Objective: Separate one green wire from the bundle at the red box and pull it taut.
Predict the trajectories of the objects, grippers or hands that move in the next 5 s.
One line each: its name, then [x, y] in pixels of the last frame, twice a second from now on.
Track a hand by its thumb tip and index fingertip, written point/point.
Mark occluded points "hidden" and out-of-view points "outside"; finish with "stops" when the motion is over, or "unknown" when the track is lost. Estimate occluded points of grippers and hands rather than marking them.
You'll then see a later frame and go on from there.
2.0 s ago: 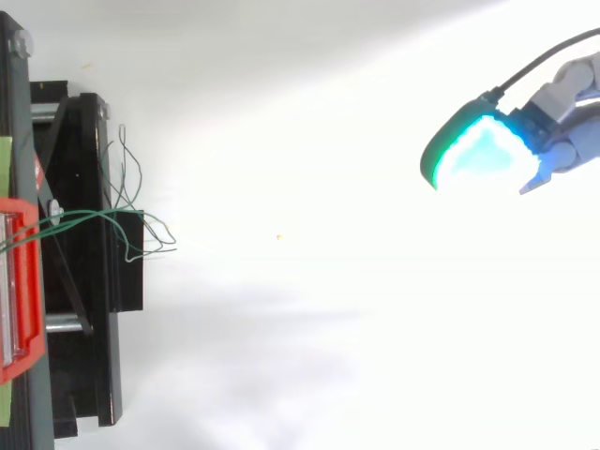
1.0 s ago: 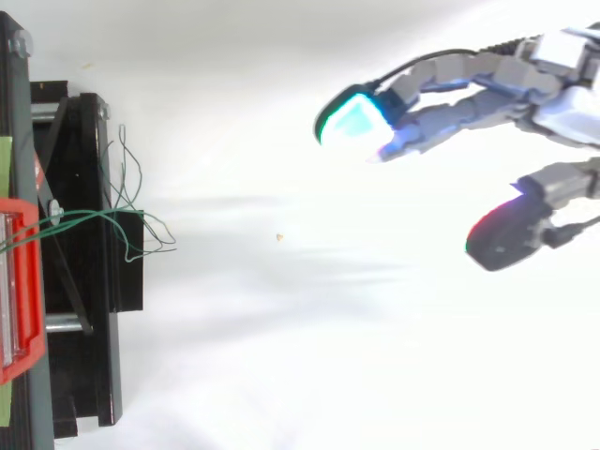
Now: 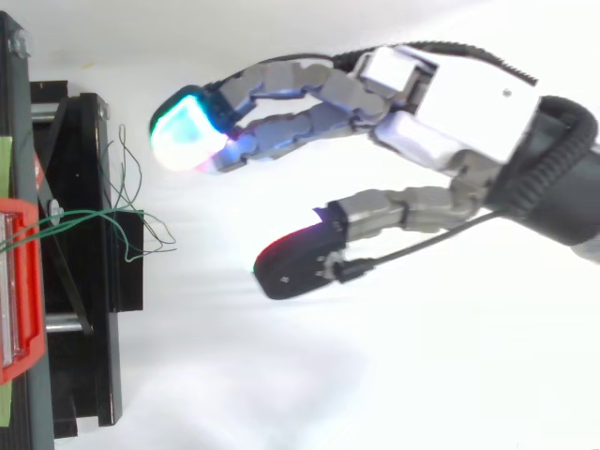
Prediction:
green wire: [105, 214] [105, 214] [105, 214] [107, 227] [112, 243] [121, 263] [130, 282] [136, 290] [140, 291] [155, 296] [150, 245]
green wire: [112, 211] [112, 211] [112, 211] [111, 215] [114, 229] [122, 258] [130, 287] [136, 296] [140, 292] [153, 287] [152, 247]
green wire: [108, 220] [108, 220] [108, 220] [107, 240] [110, 260] [119, 281] [128, 303] [134, 311] [138, 310] [150, 316] [150, 277]
robot hand with glowing fingertips: [257, 265]/[167, 160] [201, 257]/[139, 171] [163, 251]/[108, 166] [139, 295]/[89, 216] [127, 329]/[85, 259] [133, 352]/[102, 291] [139, 374]/[120, 322] [141, 367]/[130, 334] [139, 340]/[135, 334] [162, 362]/[142, 337] [171, 278]/[175, 288]

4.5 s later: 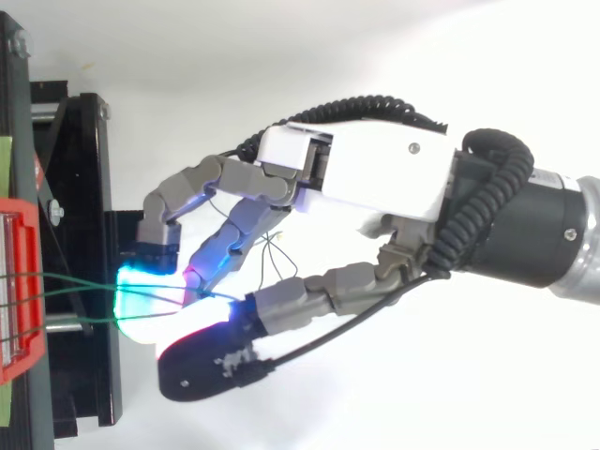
green wire: [155, 296] [150, 245] [150, 232] [141, 215] [141, 201] [141, 187] [142, 177] [147, 171] [150, 166] [144, 170] [142, 200]
green wire: [153, 287] [152, 247] [153, 235] [141, 221] [142, 222] [144, 223] [146, 218] [148, 206] [152, 195] [145, 281] [134, 297]
green wire: [150, 316] [150, 277] [155, 293] [154, 289] [152, 275] [151, 261] [151, 249] [154, 239] [157, 228] [137, 284] [123, 301]
robot hand with glowing fingertips: [162, 362]/[142, 337] [171, 278]/[175, 288] [197, 317]/[170, 271] [151, 228]/[166, 247] [155, 213]/[170, 226] [158, 198]/[173, 205] [165, 183]/[177, 186] [176, 169]/[181, 171] [187, 152]/[185, 155] [181, 165]/[184, 167] [181, 212]/[179, 201]

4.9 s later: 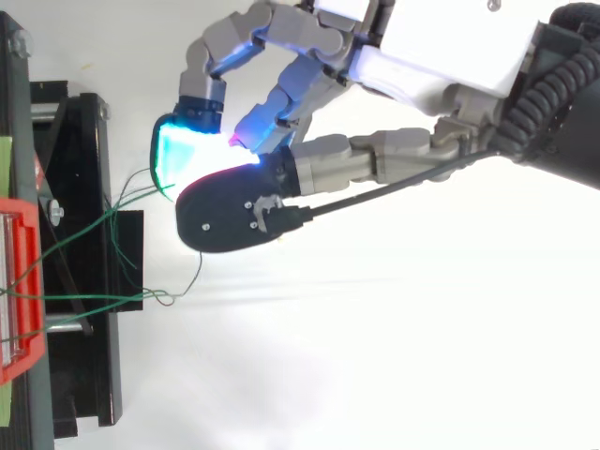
green wire: [141, 194] [148, 223] [156, 247] [164, 251] [167, 259] stops
robot hand with glowing fingertips: [180, 206]/[177, 194] [186, 237]/[184, 227] [195, 261]/[194, 256] [217, 257]/[215, 264] [235, 260]/[228, 269] [228, 262]/[217, 271] stops

